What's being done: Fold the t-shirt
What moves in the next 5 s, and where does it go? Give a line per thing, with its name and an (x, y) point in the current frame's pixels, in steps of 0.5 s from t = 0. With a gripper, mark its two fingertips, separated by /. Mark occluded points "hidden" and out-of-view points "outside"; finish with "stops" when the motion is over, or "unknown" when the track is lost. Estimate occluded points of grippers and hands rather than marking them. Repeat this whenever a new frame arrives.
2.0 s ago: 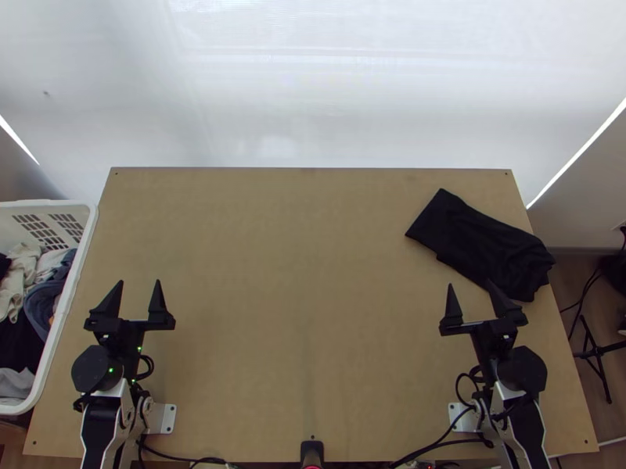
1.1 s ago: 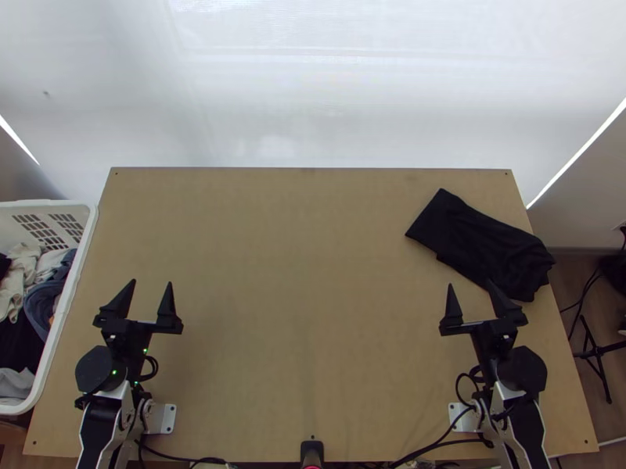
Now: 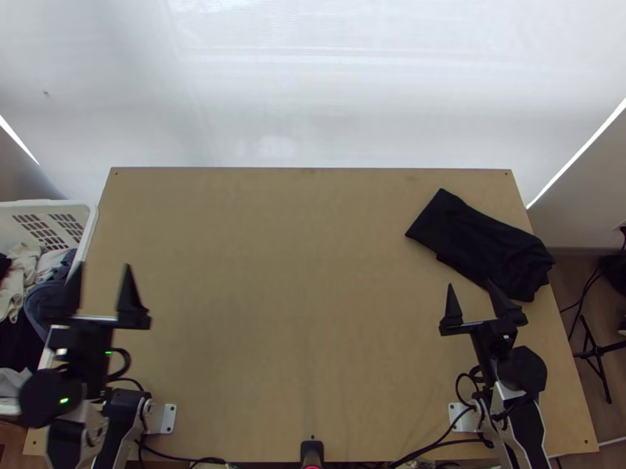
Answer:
beige t-shirt: (14, 278) (14, 278) (14, 278) (14, 278) (14, 278) (14, 278) (14, 278) (14, 278) (14, 275) (14, 261) (15, 254)
dark navy garment: (14, 342) (14, 342) (14, 342) (14, 342) (14, 342) (14, 342) (14, 342) (14, 342) (14, 336) (15, 315) (18, 300)
robot's left gripper: (85, 257)/(134, 261) outside outside outside outside/(6, 281) outside/(29, 291) (12, 288)/(15, 287) (7, 298)/(20, 292) (18, 300)/(20, 298) outside outside

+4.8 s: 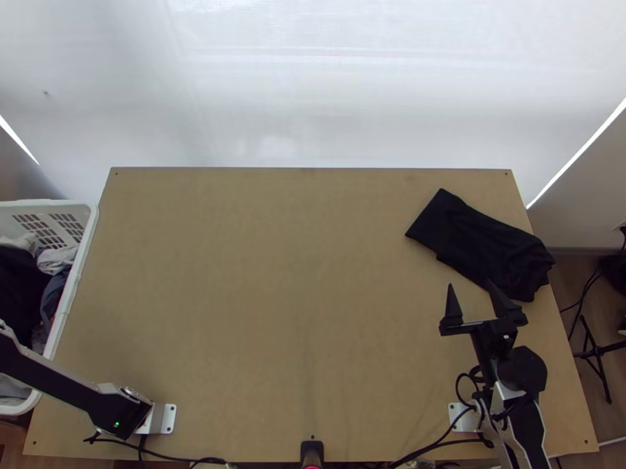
beige t-shirt: (12, 248) (20, 264) (27, 277) (27, 277) (27, 275) (18, 268) (13, 252) (50, 246) (109, 249) (168, 252) (211, 262)
dark navy garment: (17, 297) (20, 305) (23, 312) stops
robot's left gripper: outside outside outside/(16, 291) (8, 307)/(26, 298) (12, 294)/(30, 285) (4, 271)/(4, 271) outside outside (192, 167)/(192, 167) (317, 257)/(317, 257) (387, 269)/(387, 269)

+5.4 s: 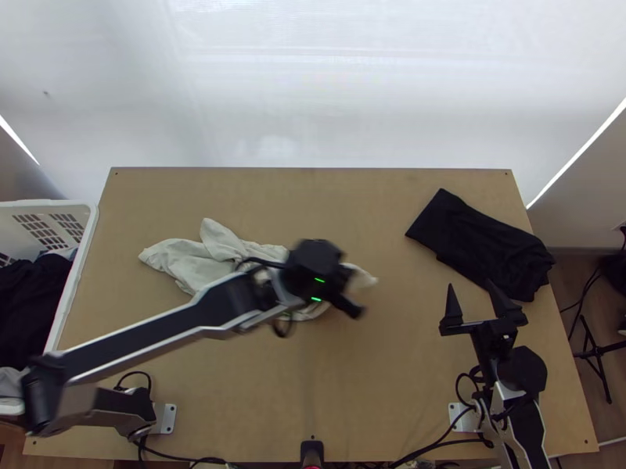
robot's left gripper: (358, 272)/(358, 272) (246, 293)/(246, 293) (203, 315)/(203, 315) (185, 293)/(195, 297) (169, 257)/(203, 262) (143, 231)/(178, 223) (110, 230)/(147, 217) (107, 232)/(144, 219) (106, 239)/(143, 227) (110, 238)/(147, 227) (120, 239)/(156, 229)
robot's right gripper: (446, 285)/(486, 279) (446, 285)/(486, 279) (446, 284)/(486, 279) (446, 284)/(486, 279) (446, 284)/(486, 279) (446, 284)/(486, 279) (445, 285)/(485, 279) (444, 285)/(483, 280) (445, 282)/(482, 278) (414, 250)/(451, 242) (322, 250)/(355, 228)

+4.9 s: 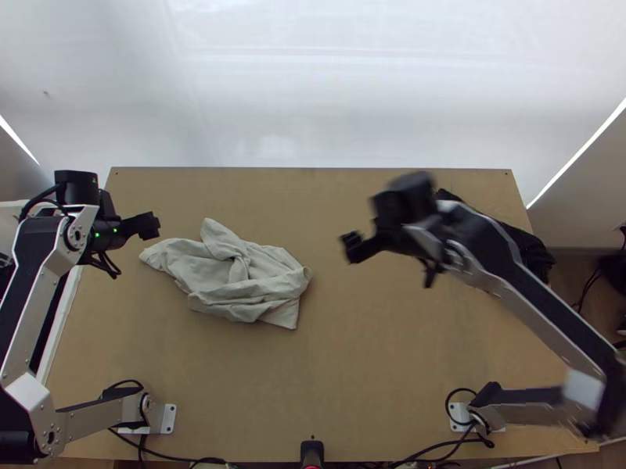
beige t-shirt: (235, 276) (235, 276) (235, 276) (235, 276) (235, 276) (235, 271) (237, 264) (246, 255) (257, 251) (266, 249) (259, 240)
robot's left gripper: (118, 240)/(155, 230) (120, 238)/(156, 229) (113, 239)/(149, 228) (108, 239)/(144, 227) (107, 238)/(143, 226) (106, 235)/(143, 223) (109, 231)/(145, 220) (114, 232)/(151, 222) (140, 253)/(176, 252) (194, 247)/(223, 260) (221, 258)/(239, 269)
robot's right gripper: (339, 239)/(374, 221) (273, 291)/(296, 266) (244, 310)/(264, 286) (232, 302)/(247, 282) (240, 295)/(249, 281) (243, 266)/(243, 266) (285, 210)/(285, 210) (336, 186)/(336, 186) (375, 179)/(375, 179) (372, 184)/(372, 184) (367, 184)/(367, 184)

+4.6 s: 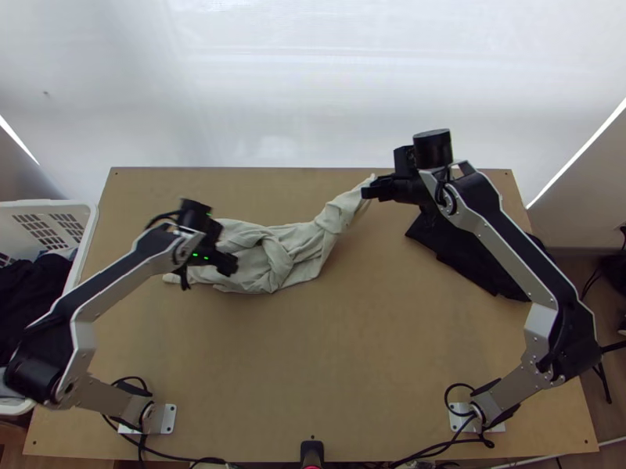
beige t-shirt: (268, 249) (256, 237) (245, 226) (246, 230) (250, 234) (250, 234) (244, 228) (232, 220) (241, 218) (313, 240) (313, 240)
robot's left gripper: (202, 250)/(230, 264) (228, 257)/(235, 261) (176, 213)/(176, 213) (162, 228)/(176, 226) (178, 217)/(209, 221) (231, 226)/(260, 236) (252, 237)/(254, 237) (157, 191)/(157, 191) (104, 195)/(105, 195) (140, 205)/(140, 205) (198, 231)/(229, 236)
robot's right gripper: (370, 184)/(370, 184) (366, 184)/(366, 184) (366, 187)/(366, 187) (368, 189)/(368, 189) (371, 191)/(371, 191) (371, 195)/(371, 195) (373, 193)/(373, 193) (383, 187)/(383, 187) (393, 177)/(393, 177) (394, 174)/(394, 174) (386, 179)/(386, 179)

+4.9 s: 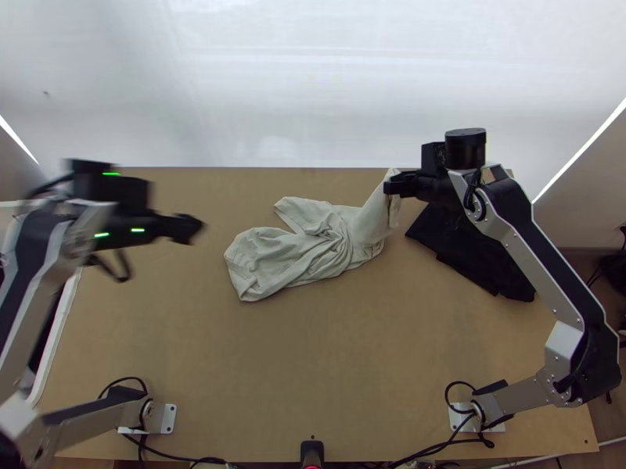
beige t-shirt: (313, 240) (313, 240) (313, 240) (313, 240) (310, 237) (303, 235) (297, 241) (291, 219) (282, 187) (288, 205) (298, 216)
robot's left gripper: (178, 225)/(209, 228) (263, 222)/(290, 235) (297, 226)/(320, 242) (310, 233)/(315, 236) (300, 204)/(300, 204) (202, 176)/(202, 176) (177, 238)/(177, 238) (143, 210)/(143, 210) (114, 140)/(114, 140) (153, 166)/(153, 166) (202, 142)/(203, 142)
robot's right gripper: (388, 178)/(388, 178) (382, 180)/(382, 180) (384, 176)/(384, 176) (384, 175)/(384, 175) (385, 174)/(385, 174) (388, 175)/(388, 175) (393, 176)/(393, 176) (423, 155)/(423, 155) (452, 118)/(453, 118) (425, 160)/(425, 160) (416, 168)/(416, 168)

